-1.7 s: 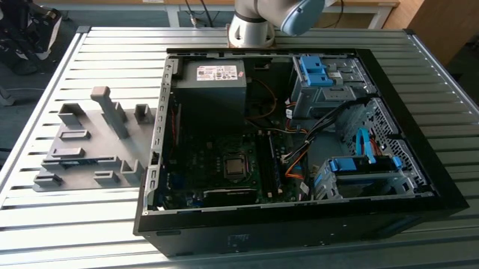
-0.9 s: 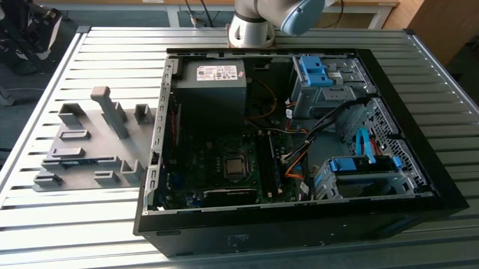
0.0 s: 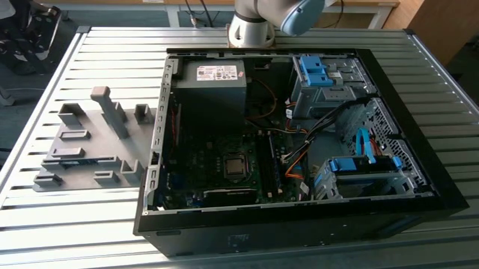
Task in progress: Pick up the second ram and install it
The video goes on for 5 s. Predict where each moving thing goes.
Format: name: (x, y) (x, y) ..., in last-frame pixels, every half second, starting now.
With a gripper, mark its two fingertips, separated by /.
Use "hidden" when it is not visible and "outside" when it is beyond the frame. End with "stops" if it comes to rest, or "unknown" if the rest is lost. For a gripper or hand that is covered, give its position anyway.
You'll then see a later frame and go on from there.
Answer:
gripper: (52, 72)/(51, 72) (51, 73)/(51, 73) (51, 74)/(51, 74) (47, 75)/(46, 75) (45, 76)/(45, 76) (44, 78)/(43, 78) (44, 79)/(43, 80) (44, 80)/(43, 80) stops

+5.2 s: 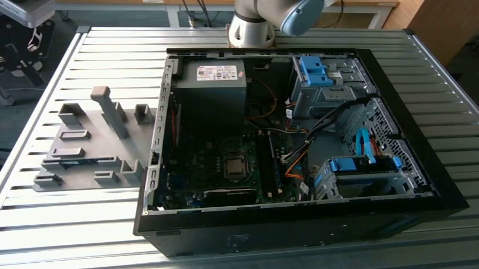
gripper: (43, 84)/(43, 84) (43, 84)/(42, 84) (43, 84)/(42, 85) (43, 85)/(43, 85) (44, 86)/(43, 87) (44, 89)/(43, 89) (44, 90)/(44, 91) (45, 92)/(44, 92) (46, 93)/(45, 94) (46, 95)/(46, 95) (46, 97)/(45, 98)

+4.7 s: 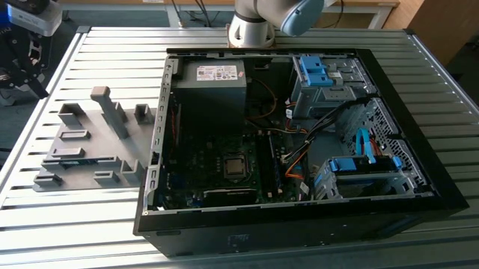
gripper: (46, 96)/(46, 96) (45, 98)/(45, 99) (44, 101)/(43, 101) (44, 103)/(44, 103) (44, 106)/(43, 106) (43, 109)/(42, 109) (44, 111)/(44, 111) (45, 113)/(45, 113) (47, 115)/(47, 116) (49, 115)/(45, 121) (50, 117)/(46, 123)

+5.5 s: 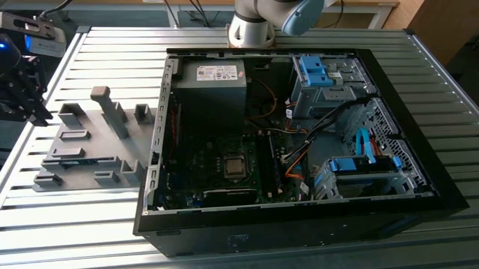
gripper: (50, 119)/(46, 125) (51, 122)/(48, 128) (52, 124)/(49, 130) (53, 126)/(51, 132) (54, 129)/(52, 135) (56, 131)/(53, 138) (57, 134)/(55, 140) (58, 135)/(55, 141) (59, 140)/(56, 146) (61, 144)/(59, 151) (65, 147)/(62, 153)

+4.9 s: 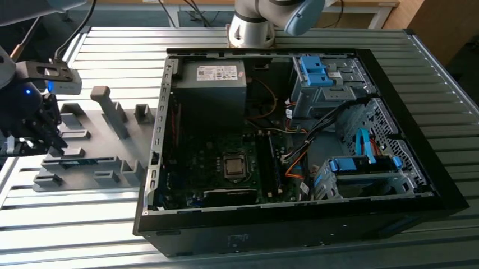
gripper: (64, 147)/(62, 153) (68, 149)/(65, 155) (71, 151)/(68, 157) (73, 153)/(70, 159) (74, 154)/(72, 160) (75, 155)/(73, 161) (76, 156)/(73, 162) (77, 157)/(75, 163) (79, 157)/(77, 163) stops

